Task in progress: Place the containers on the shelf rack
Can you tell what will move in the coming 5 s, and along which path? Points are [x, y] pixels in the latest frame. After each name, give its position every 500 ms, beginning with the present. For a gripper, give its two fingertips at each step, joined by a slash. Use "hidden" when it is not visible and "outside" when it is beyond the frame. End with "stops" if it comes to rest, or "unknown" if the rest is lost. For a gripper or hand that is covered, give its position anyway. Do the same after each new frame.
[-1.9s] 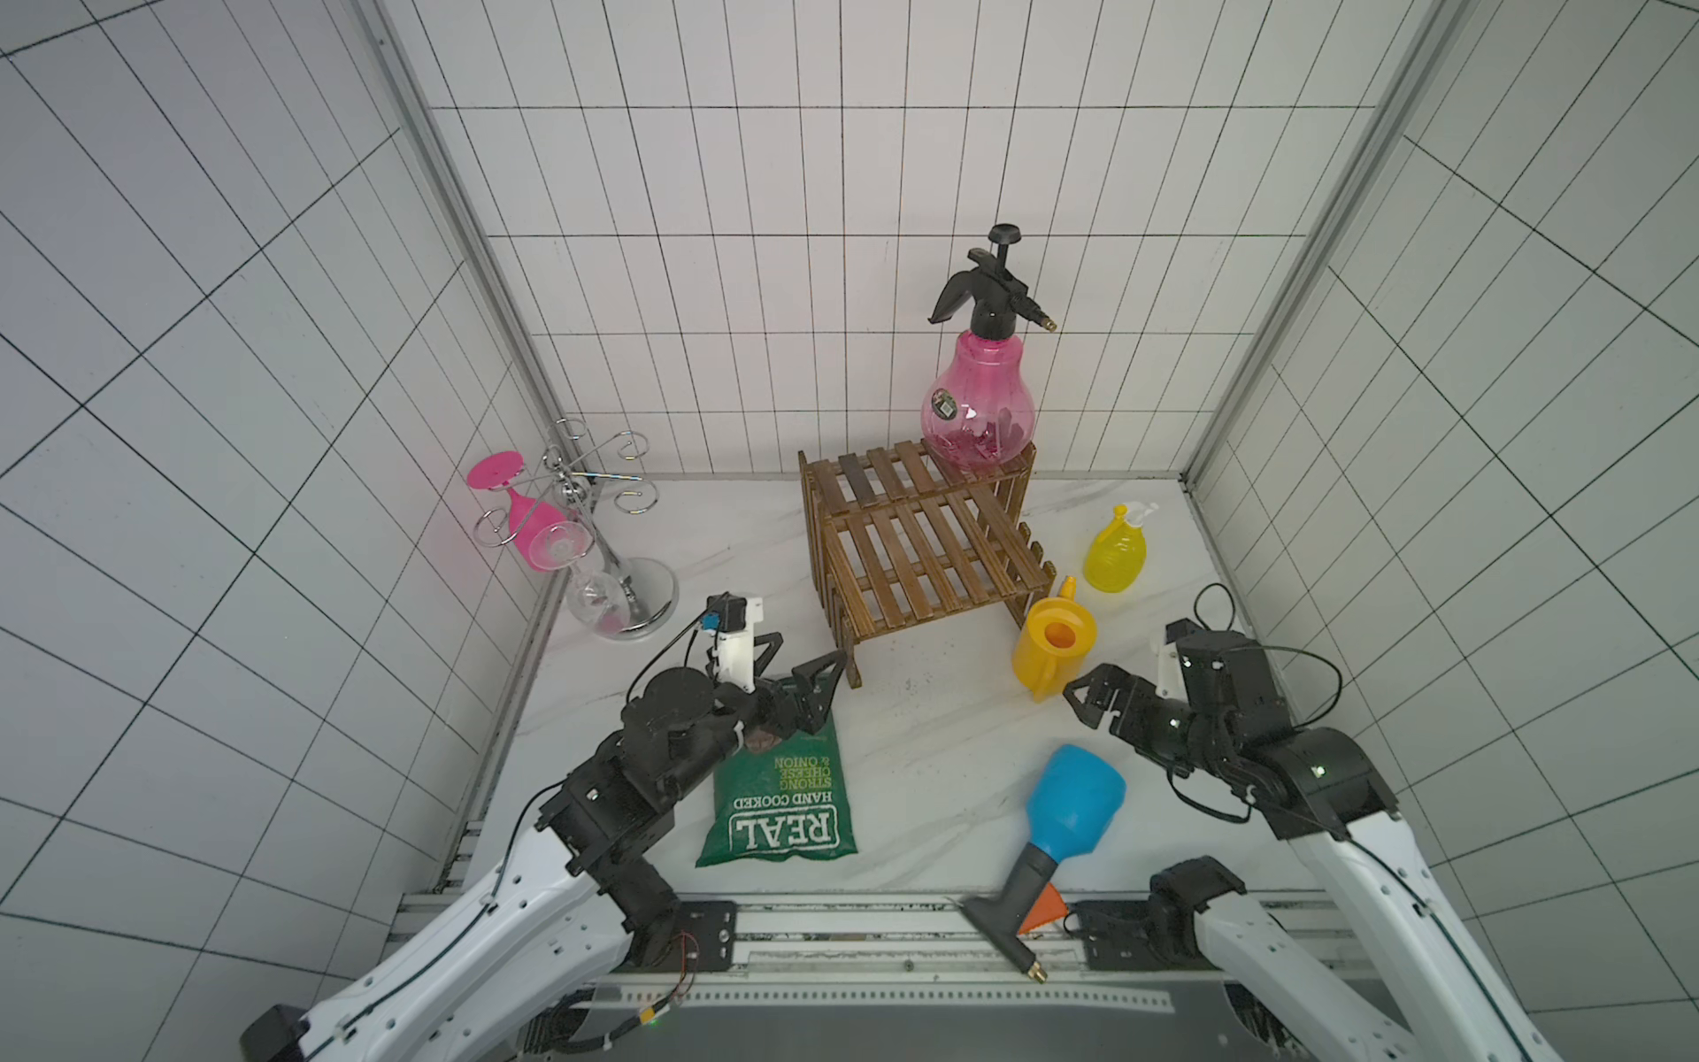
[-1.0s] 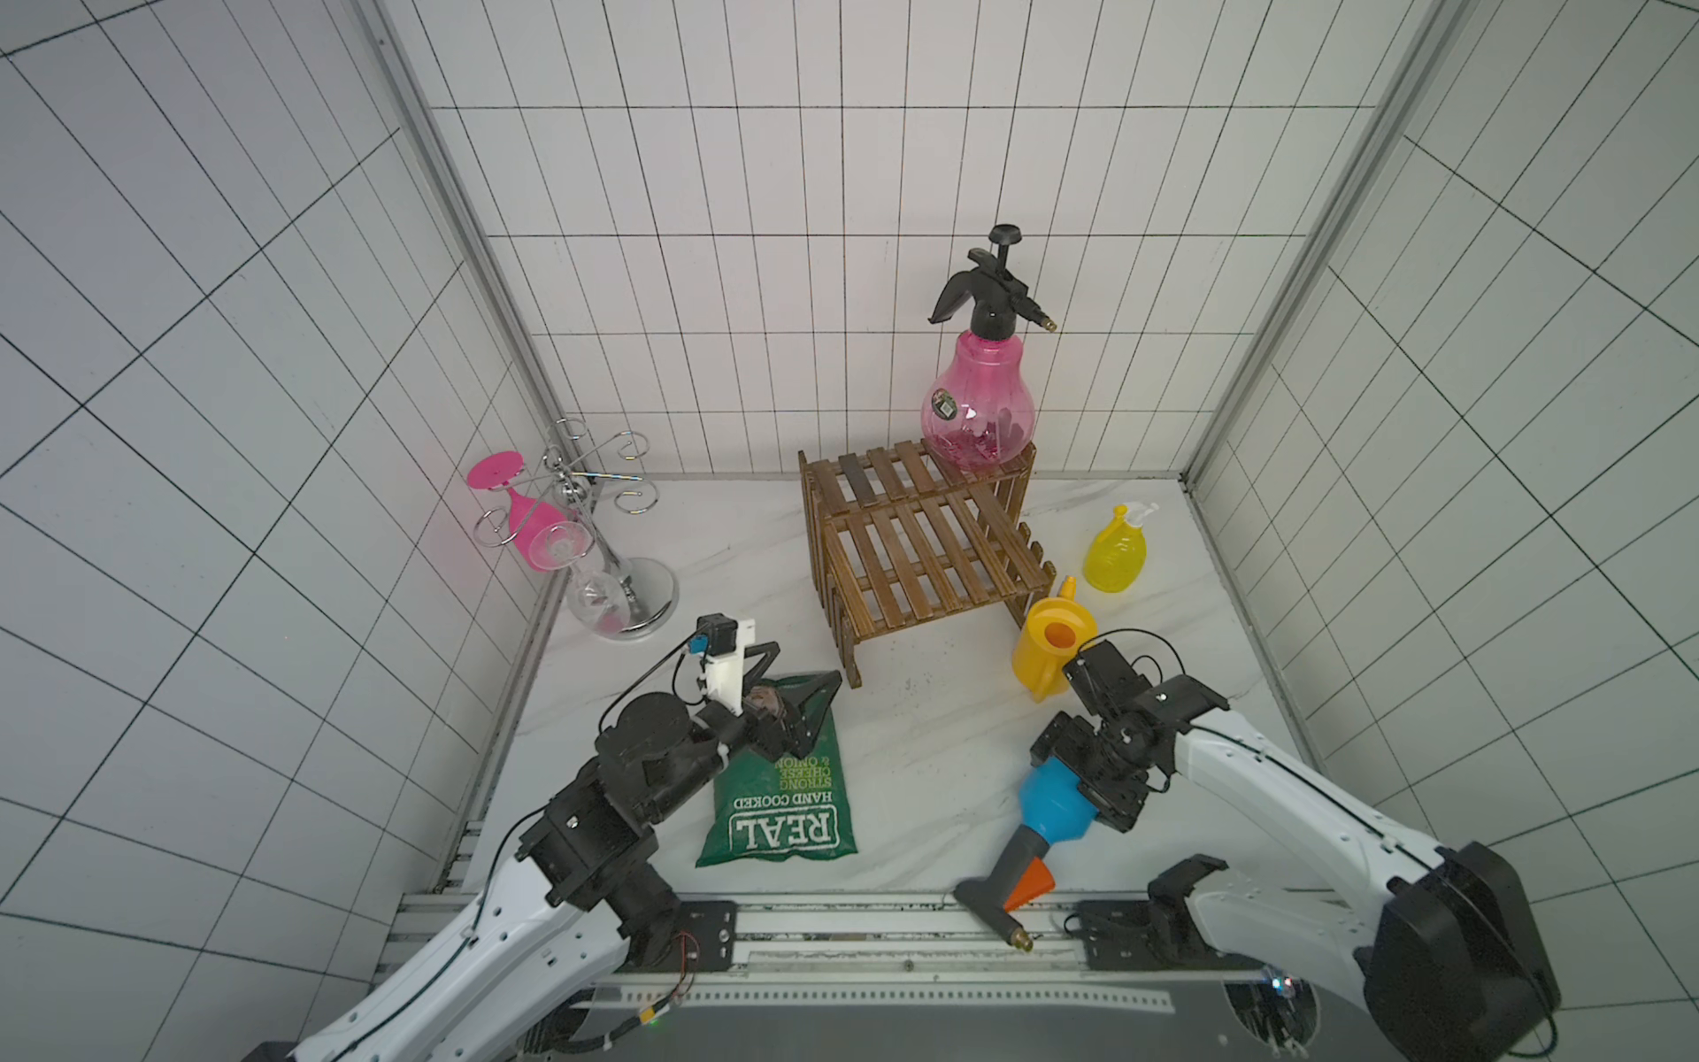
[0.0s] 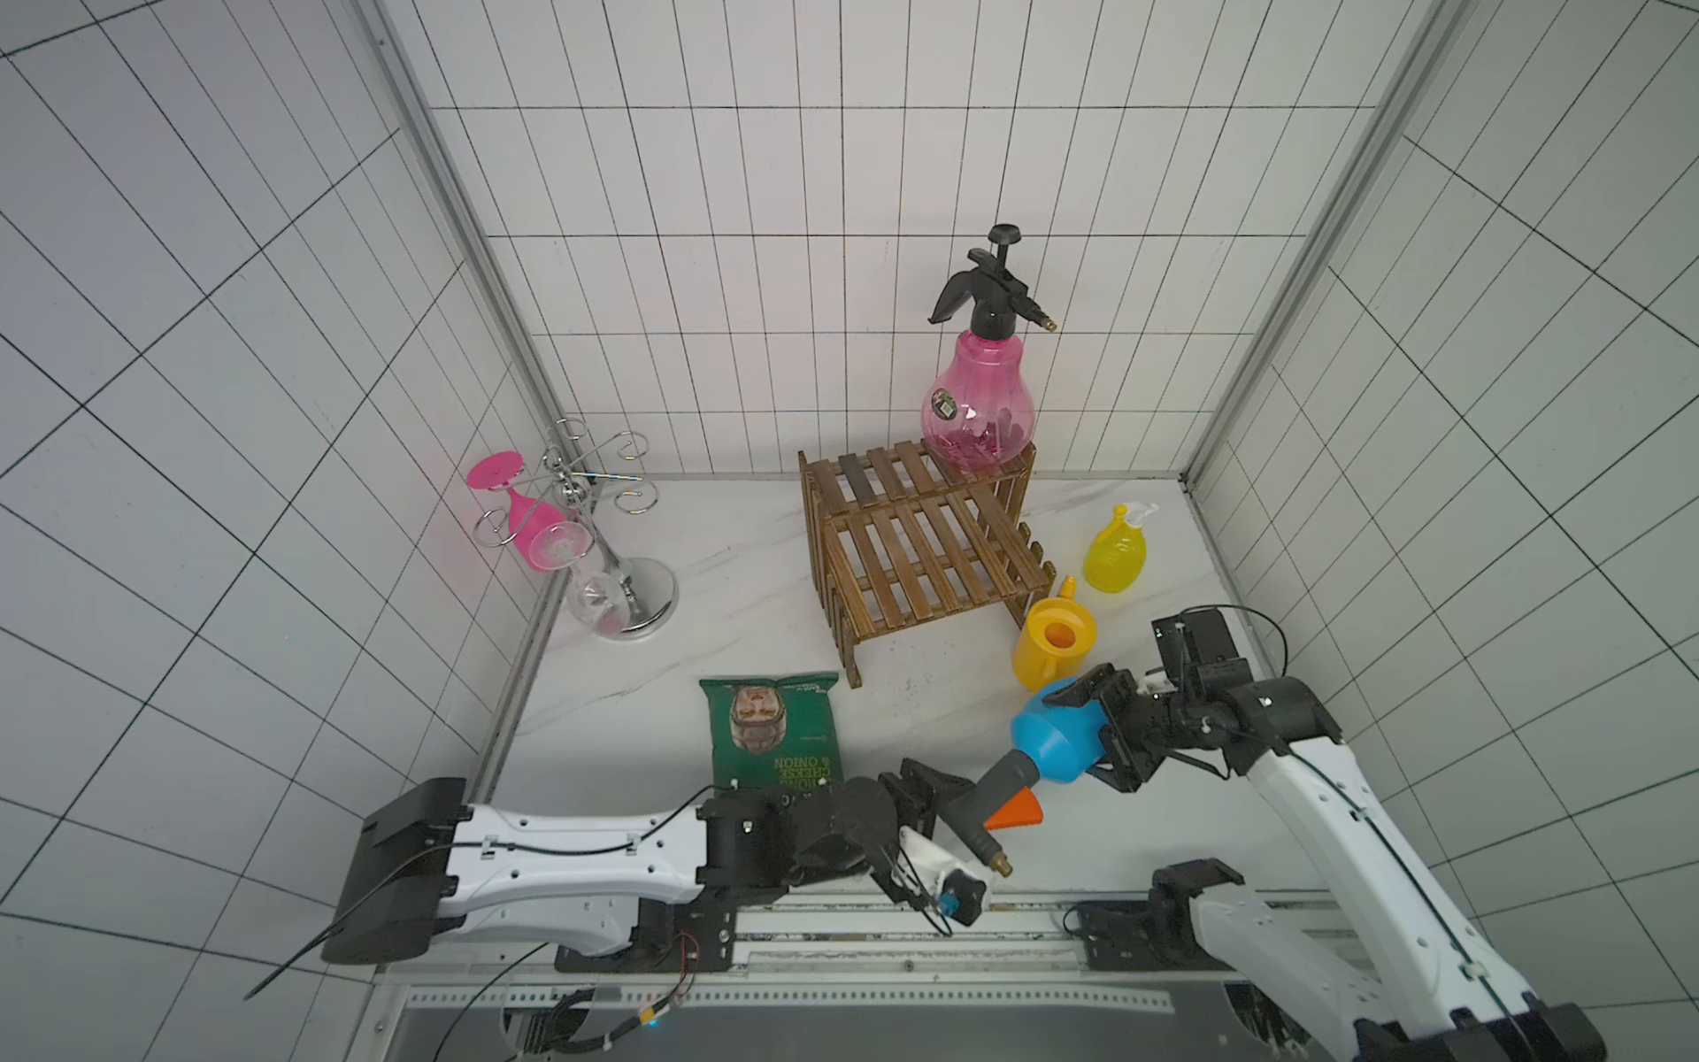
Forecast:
blue spray bottle: [1030, 765] [1025, 759] [950, 698] [925, 712] [934, 719] [940, 716] [945, 708] [940, 578] [868, 401] [856, 397] [849, 412]
robot's left gripper: [971, 788]/[956, 862] [967, 770]/[966, 795] [882, 704]/[887, 733] [847, 713]/[849, 742] [864, 701]/[866, 730] [869, 695]/[871, 723] [873, 653]/[884, 736] [707, 550]/[782, 644] [655, 612]/[732, 660] stops
robot's right gripper: [1046, 702]/[1074, 761] [1031, 699]/[1056, 776] [1053, 644]/[1073, 705] [1041, 642]/[1063, 614] [935, 765]/[924, 684] [910, 737]/[904, 688] [909, 726]/[904, 687] [909, 564]/[920, 535] [848, 374]/[873, 355] [837, 366]/[864, 351] [830, 384]/[857, 371]

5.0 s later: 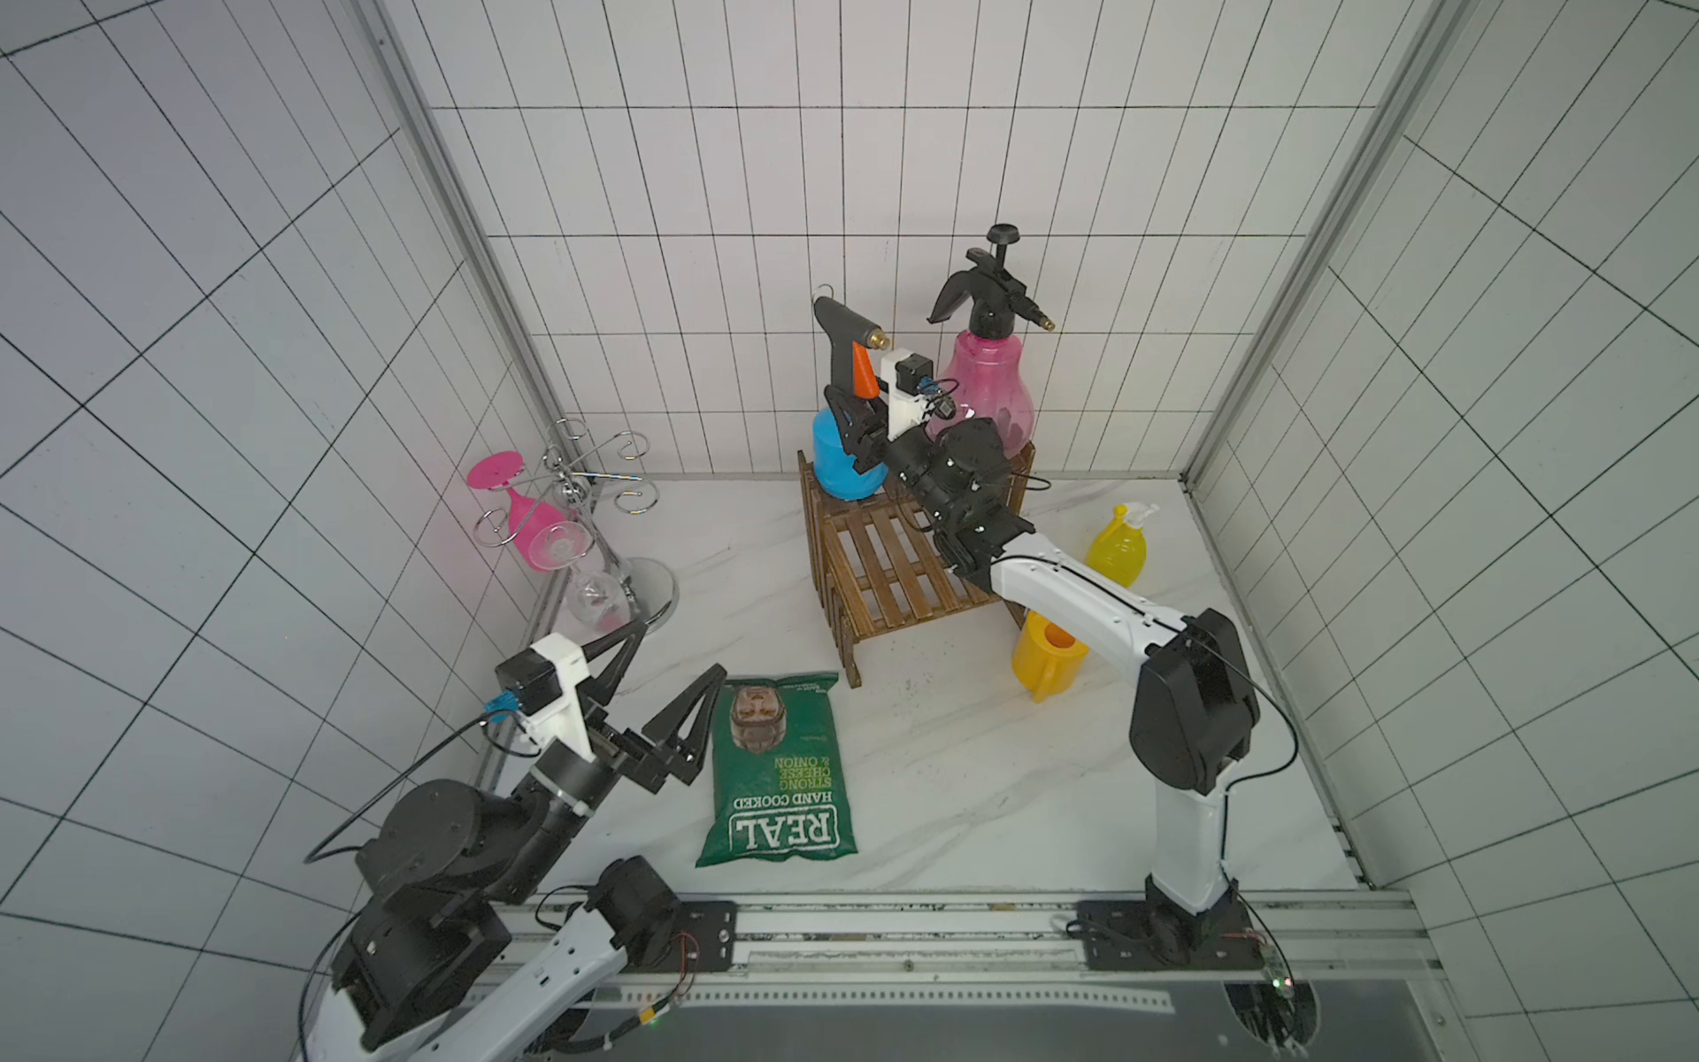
yellow watering can: [1054, 643] [1054, 643] [1054, 643] [1054, 643] [1054, 643] [1054, 643] [1054, 643] [1075, 668] [1104, 696] [1078, 653] [1032, 594]
robot's left gripper: [647, 623]/[722, 666] [650, 623]/[724, 668] [653, 623]/[726, 670] [738, 634]/[799, 674] [810, 644]/[863, 675] [792, 639]/[844, 673] [785, 640]/[839, 675] [785, 640]/[840, 676] [792, 639]/[849, 675] [783, 633]/[841, 672] [767, 628]/[828, 670]
robot's right gripper: [830, 384]/[857, 371] [824, 412]/[876, 386] [834, 437]/[894, 402] [982, 581]/[1039, 547] [1087, 672]/[1132, 699] [1074, 638]/[1108, 671] [1064, 640]/[1092, 666] [1093, 675]/[1109, 688] [1132, 711]/[1147, 726] [1139, 687]/[1154, 702] [1052, 606]/[1068, 616]

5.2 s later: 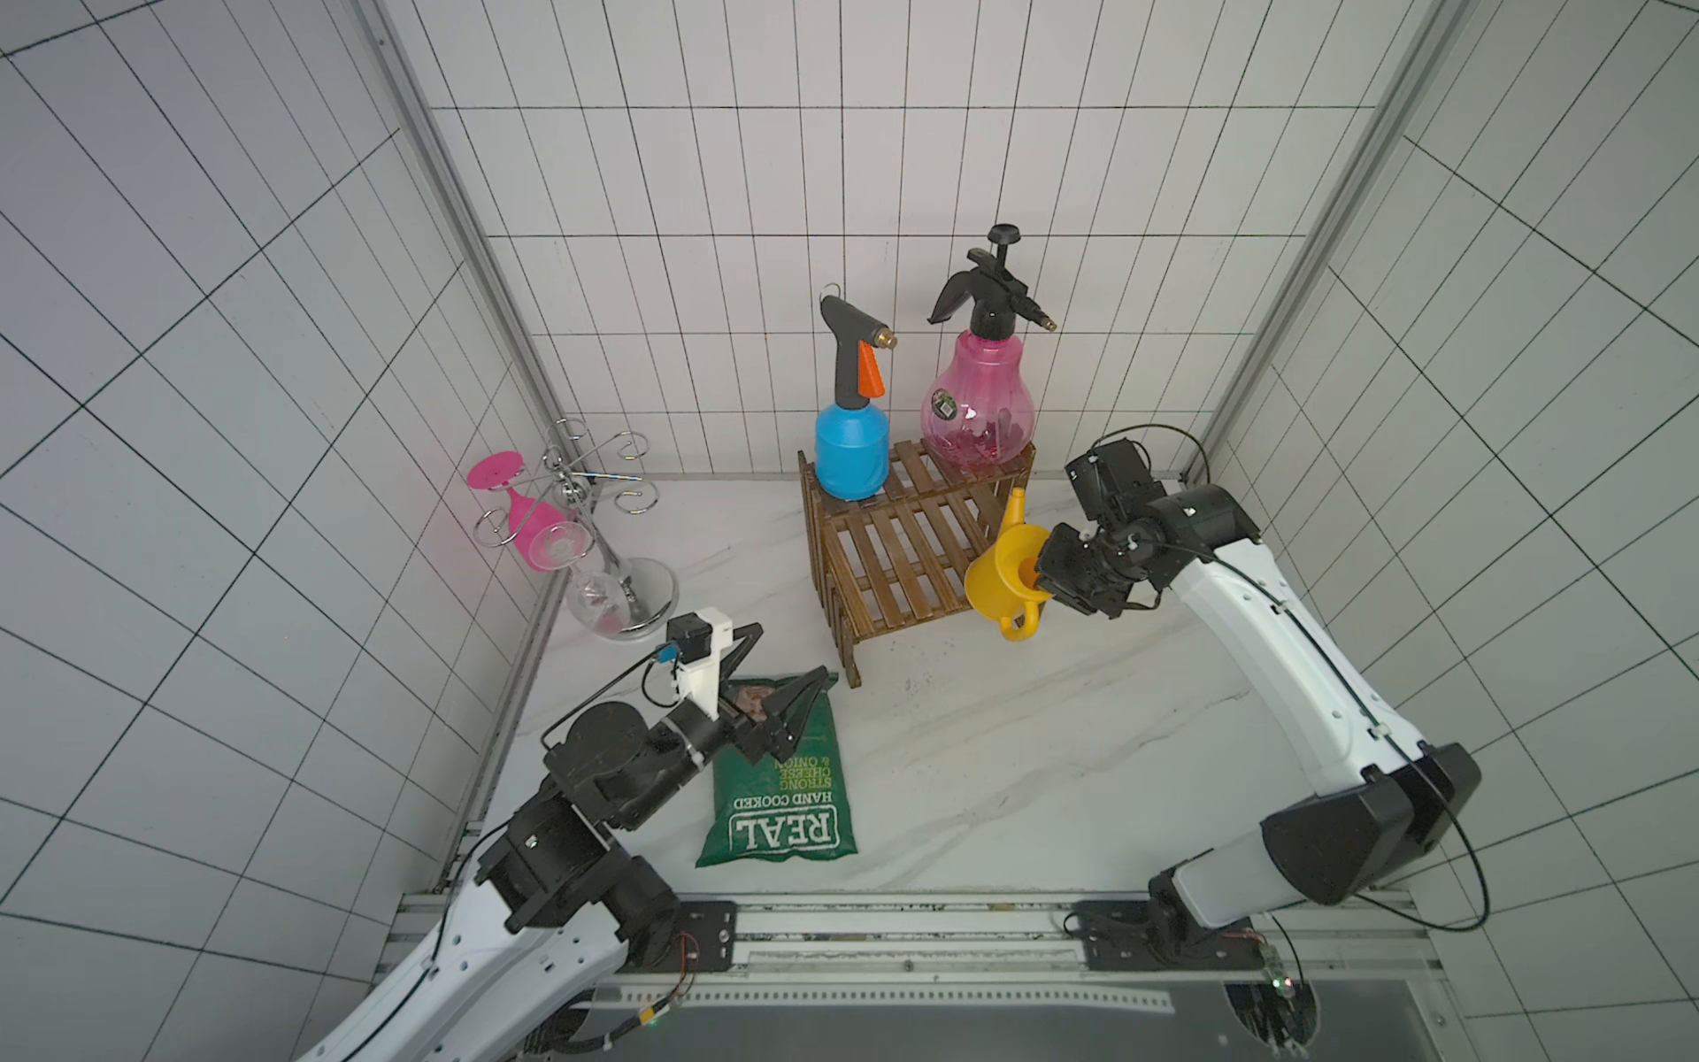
yellow watering can: [1011, 571] [1003, 563] [998, 559] [988, 547] [985, 550] [978, 551] [972, 547] [980, 543] stops
robot's right gripper: [1037, 585]/[1053, 594] [1024, 562]/[1044, 579] [1016, 553]/[1036, 572] [1009, 547]/[1028, 557] [1010, 537]/[1030, 543] [1004, 538]/[1024, 539] [999, 522]/[1016, 520] [1000, 508]/[1025, 502] [1006, 504]/[1037, 499] [1040, 513]/[1090, 509] [1165, 539]/[1197, 581]

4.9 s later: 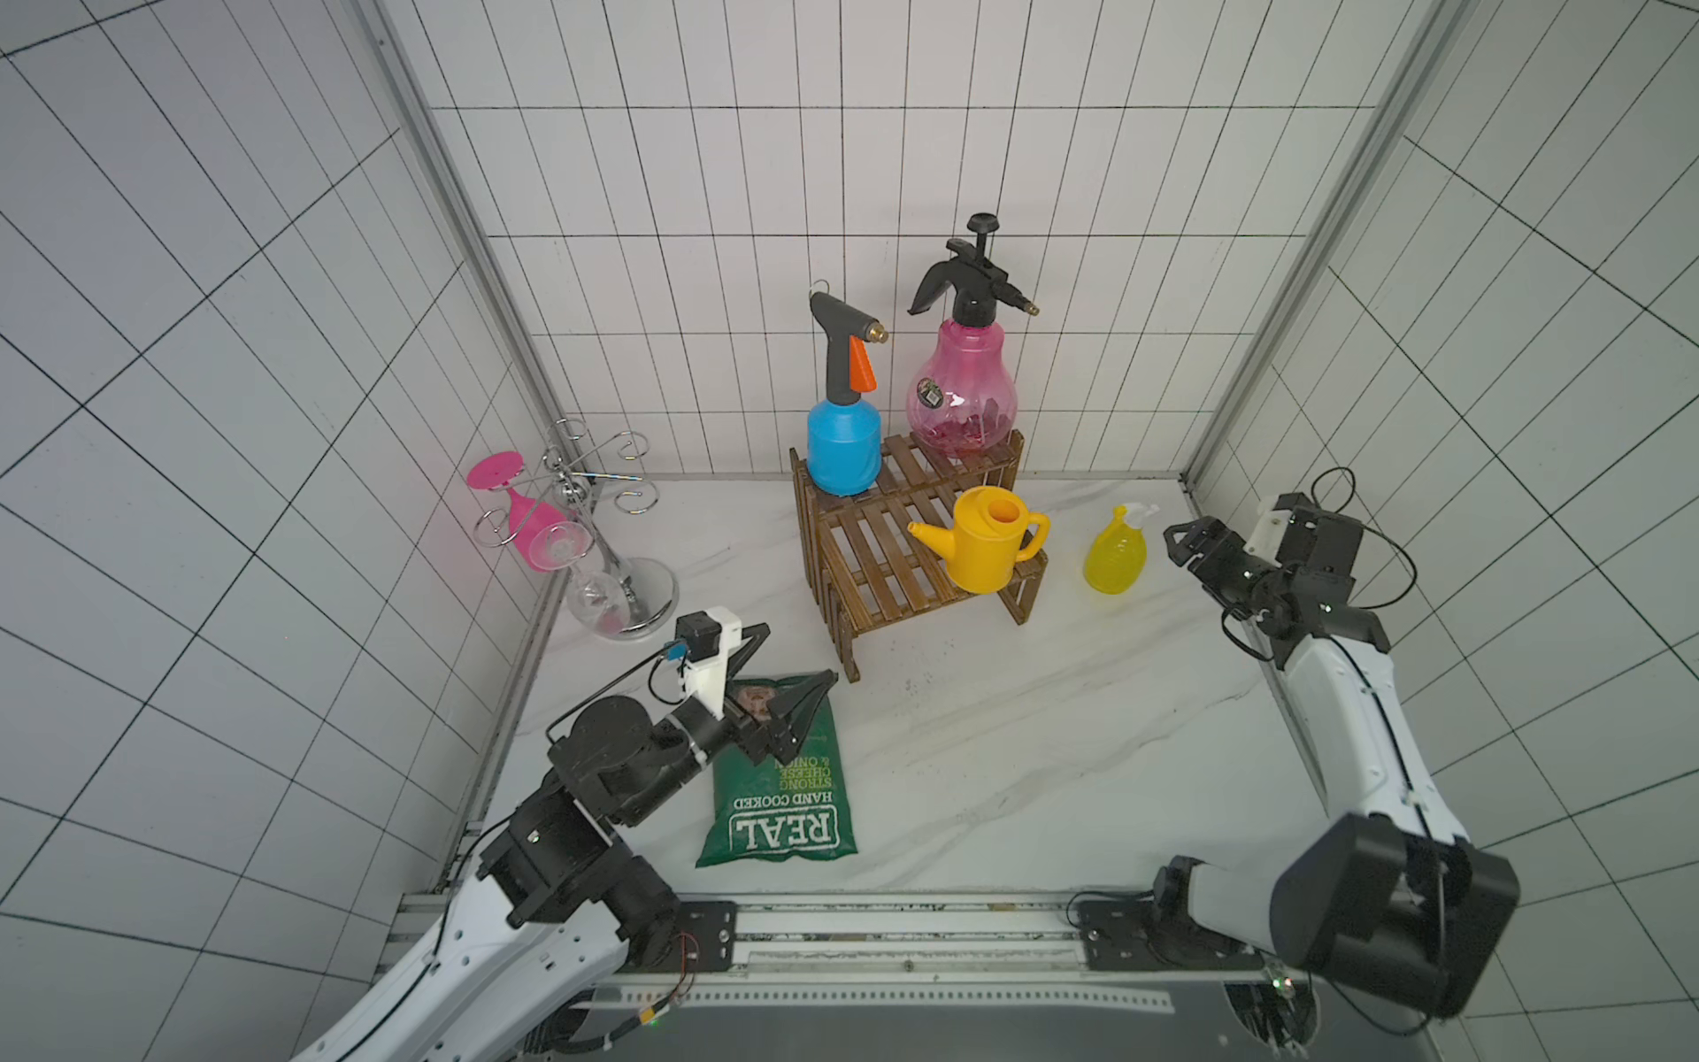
small yellow spray bottle: [1118, 550] [1118, 550] [1118, 550] [1118, 550] [1112, 587] [1089, 649] [1062, 698] [1051, 698] [1017, 704] [925, 650] [891, 603]
robot's left gripper: [769, 628]/[830, 674] [770, 631]/[830, 677] [773, 631]/[833, 677] [773, 631]/[833, 677] [797, 637]/[852, 688] [951, 686]/[986, 767] [1065, 710]/[1087, 759] [1079, 700]/[1084, 708] [1031, 706]/[1035, 714] [895, 627]/[902, 634] [870, 571]/[877, 576]
robot's right gripper: [1167, 530]/[1205, 566] [1180, 466]/[1209, 516] [1143, 489]/[1168, 528] [1131, 501]/[1149, 529] [1149, 554]/[1156, 565] [1147, 664]/[1153, 676] [1110, 686]/[1115, 699] [1100, 682]/[1105, 694] [1084, 645]/[1113, 699] [1104, 610]/[1139, 625] [1108, 603]/[1149, 614]

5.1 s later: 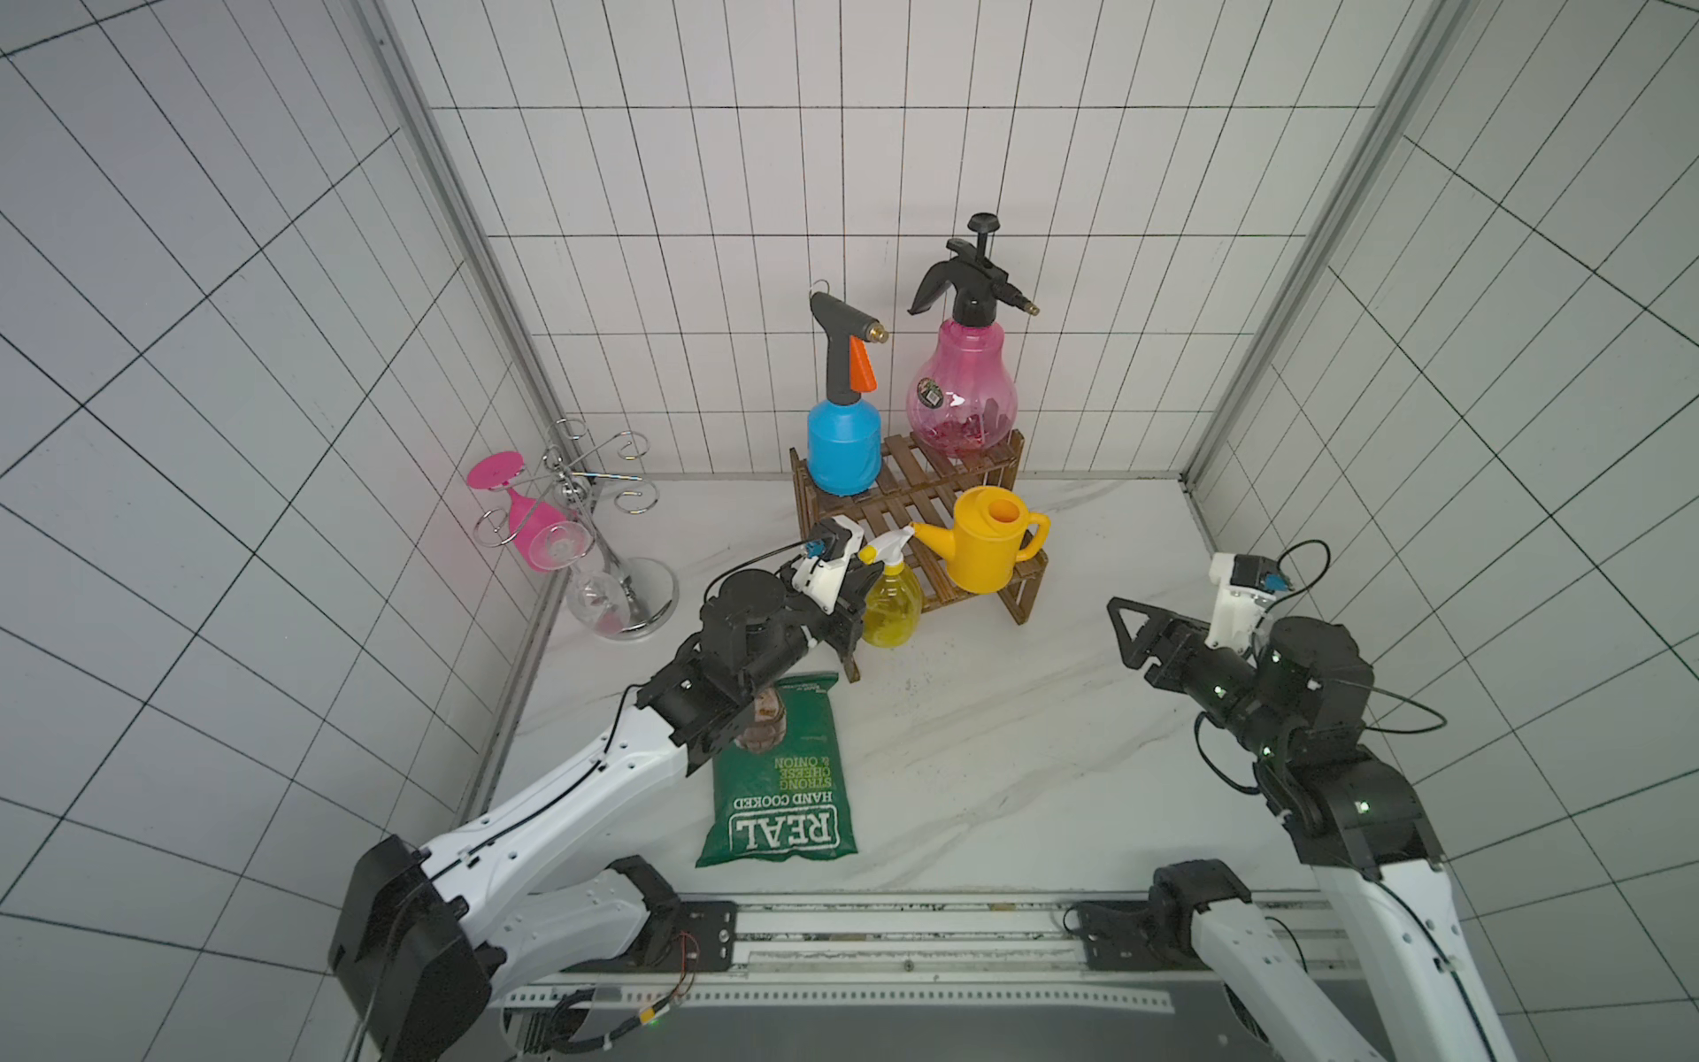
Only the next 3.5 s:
robot's left gripper: [872, 560]/[878, 565] [865, 534]/[872, 538] [846, 516]/[886, 540] [779, 553]/[847, 600] [628, 657]/[699, 647] [630, 605]/[695, 598] [608, 617]/[673, 604] [664, 596]/[724, 596]
robot's right gripper: [1109, 602]/[1150, 614] [1110, 599]/[1151, 612] [1107, 599]/[1150, 612] [1122, 608]/[1189, 632] [1121, 635]/[1185, 653] [1115, 605]/[1179, 617] stops

